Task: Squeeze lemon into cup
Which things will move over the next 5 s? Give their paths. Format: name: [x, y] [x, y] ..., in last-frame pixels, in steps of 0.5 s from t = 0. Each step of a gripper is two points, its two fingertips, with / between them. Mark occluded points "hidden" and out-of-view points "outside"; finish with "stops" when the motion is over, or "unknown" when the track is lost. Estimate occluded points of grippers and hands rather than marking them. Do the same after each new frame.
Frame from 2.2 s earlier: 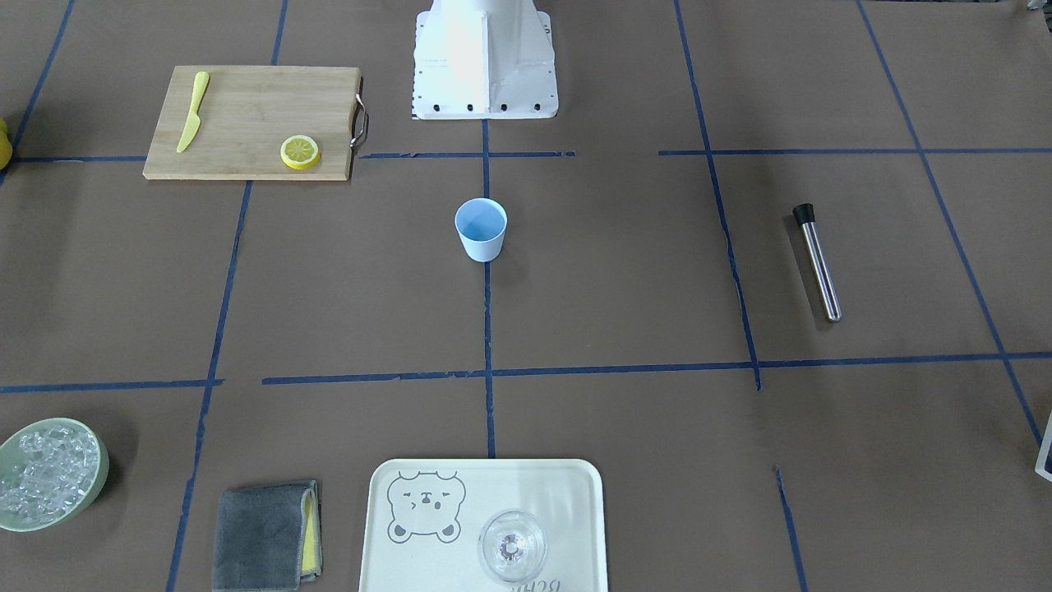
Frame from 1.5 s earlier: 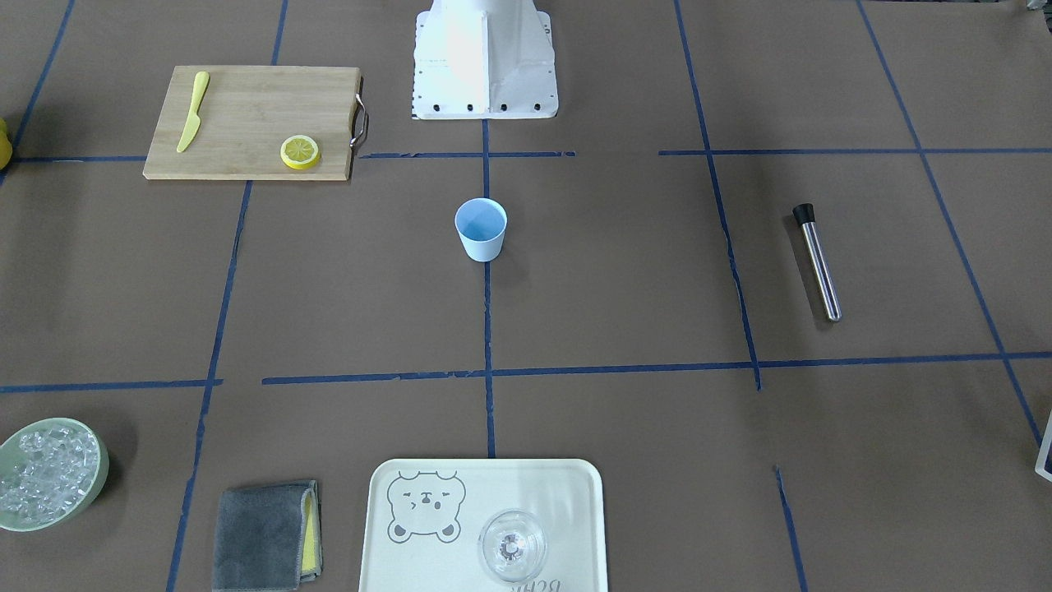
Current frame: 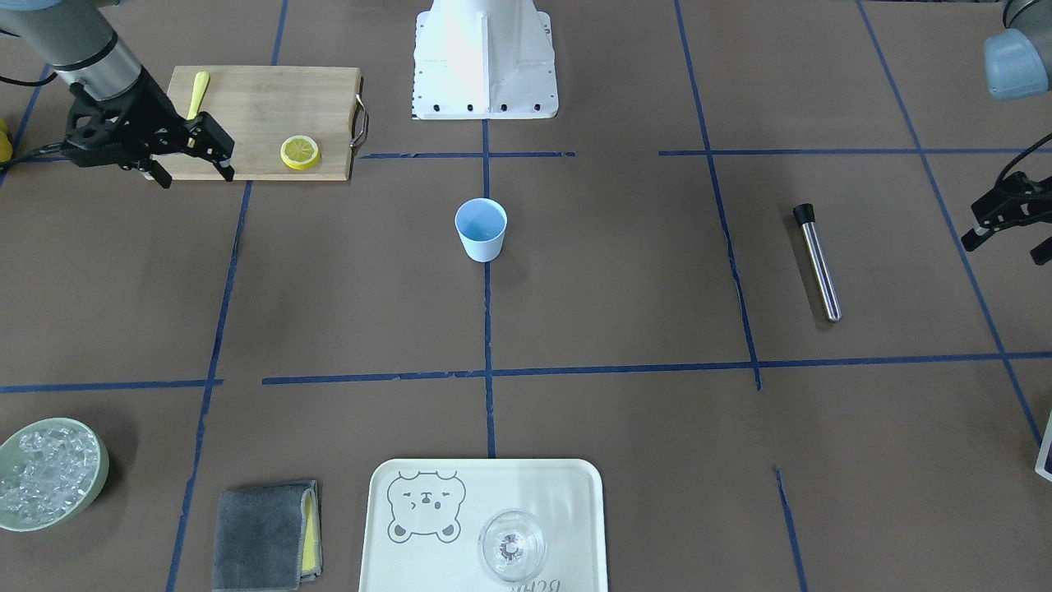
robot's left gripper: [1037, 259]/[972, 247] [968, 260]/[909, 250] stops
robot's right gripper: [227, 180]/[169, 186] [315, 157]/[259, 160] [332, 147]/[278, 148] [326, 151]/[273, 151] [325, 152]/[273, 152] [326, 150]/[278, 151] stops

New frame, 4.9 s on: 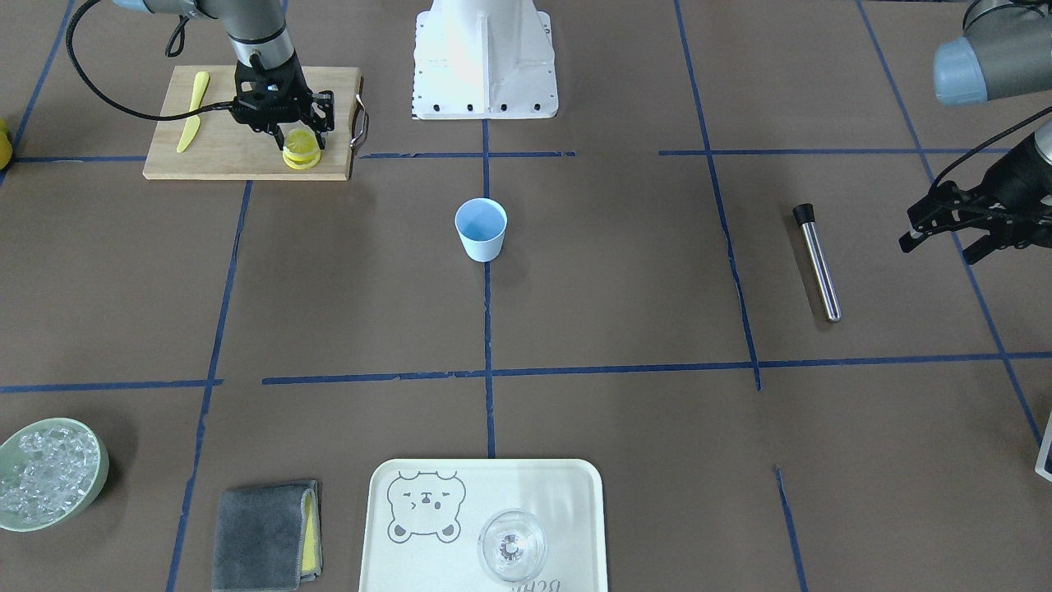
lemon slice: [301, 141] [303, 141] [305, 140] [332, 146] [389, 158] [437, 171] [453, 187] [469, 203] [480, 220] [483, 233] [483, 233]
robot's left gripper: [964, 259]/[904, 248] [964, 259]/[905, 248] [964, 260]/[905, 249] [964, 260]/[904, 249] [964, 262]/[904, 251] [964, 264]/[905, 253] [965, 269]/[907, 258] [965, 270]/[907, 259] [965, 271]/[907, 260] [964, 274]/[906, 263] [936, 267]/[881, 262]
robot's right gripper: [320, 147]/[285, 148] [321, 146]/[285, 147] [321, 144]/[287, 145] [337, 148]/[301, 150] [403, 150]/[365, 150] [466, 178]/[428, 177] [489, 204]/[452, 202] [494, 212]/[457, 210] [501, 214]/[460, 211] [509, 209]/[450, 207] [422, 232]/[358, 229]

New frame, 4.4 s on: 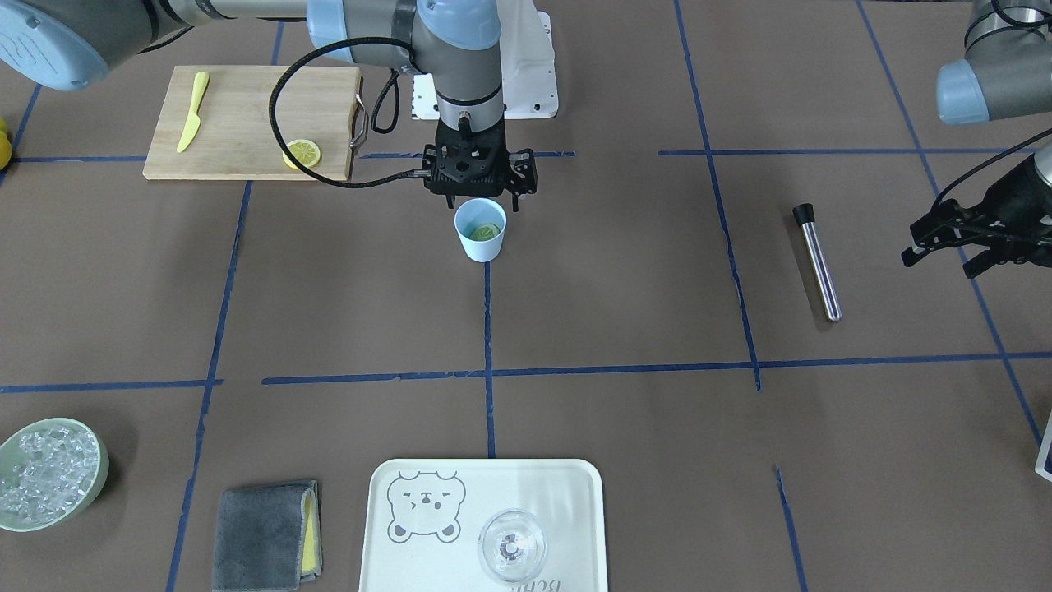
steel muddler with black tip: [817, 261] [817, 261] [817, 261] [817, 261] [817, 261] [817, 261] [817, 261] [817, 261] [794, 254] [736, 235] [670, 214]
robot's left gripper: [965, 273]/[907, 262] [948, 272]/[892, 265] [907, 244]/[852, 243] [862, 239]/[810, 239] [851, 264]/[801, 263] [844, 272]/[798, 271] [830, 273]/[806, 273] [820, 270]/[804, 268] [838, 281]/[819, 279] [774, 258]/[753, 256] [650, 215]/[627, 211]
robot's right gripper: [510, 210]/[455, 207] [455, 225]/[392, 221] [360, 245]/[291, 245] [274, 235]/[199, 242] [159, 230]/[79, 245] [143, 228]/[63, 244] [142, 228]/[62, 244] [136, 228]/[56, 243] [91, 206]/[11, 218] [17, 191]/outside outside

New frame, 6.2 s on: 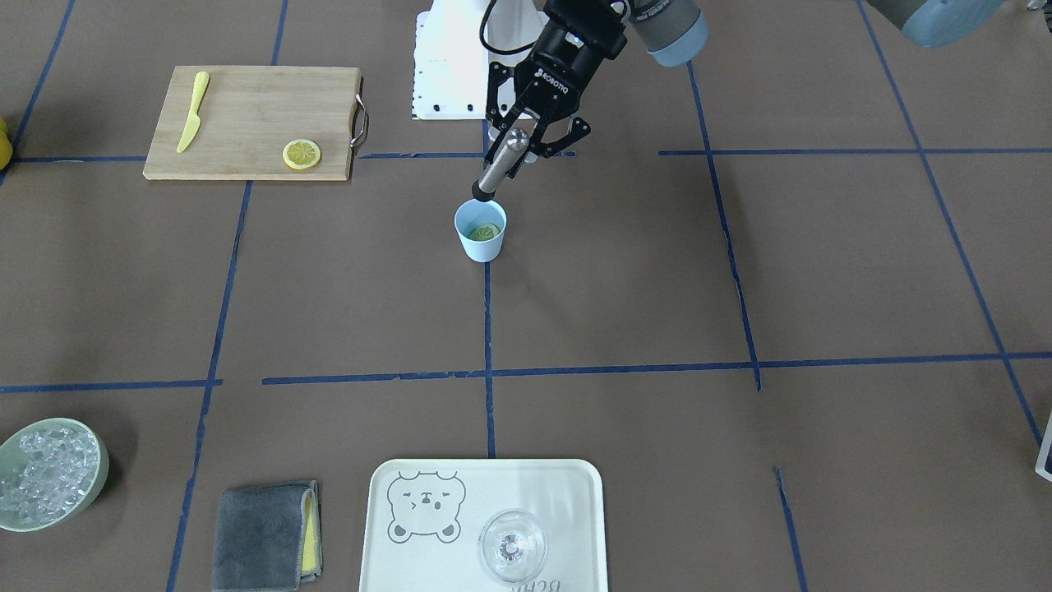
steel muddler with black tip: [503, 159] [495, 178] [487, 196] [490, 211] [502, 221] [532, 224] [569, 229] [681, 249] [770, 256] [825, 242] [843, 242]
robot's left gripper: [507, 181]/[487, 169] [494, 199]/[476, 188] [491, 210]/[473, 200] [496, 229]/[479, 219] [493, 230]/[476, 221] [487, 208]/[470, 195] [576, 250]/[556, 238] [703, 275]/[683, 270] [781, 262]/[761, 261] [834, 254]/[816, 252] [850, 253]/[833, 254]

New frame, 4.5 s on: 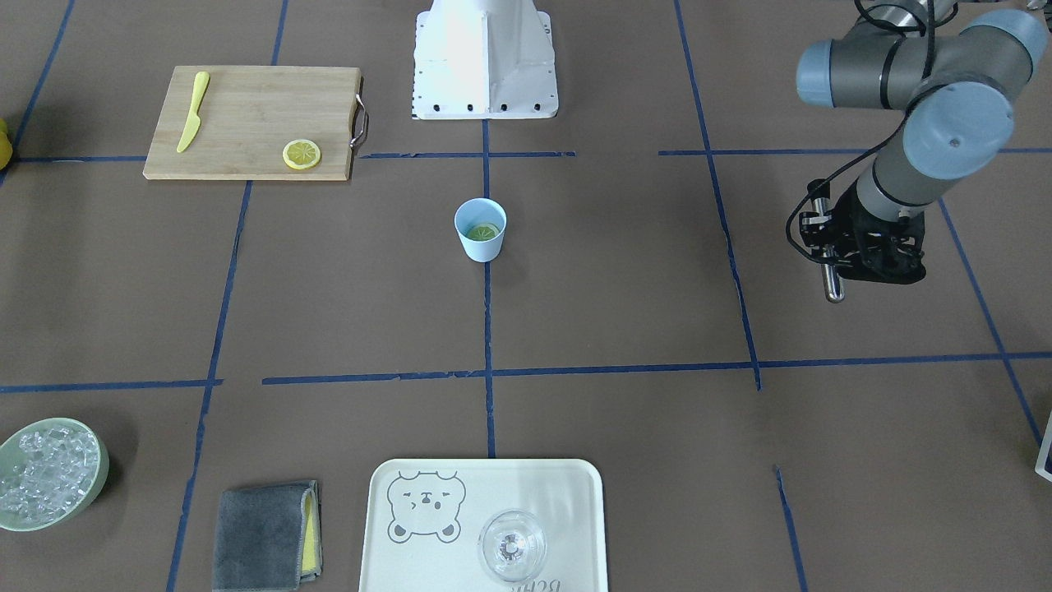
steel muddler with black tip: [825, 242] [843, 242] [847, 246] [849, 251] stops
robot's left gripper: [834, 254]/[816, 252] [850, 253]/[833, 254] [864, 260]/[847, 261] [882, 263]/[838, 264] [956, 281]/[894, 281] outside/[1035, 268] outside stops

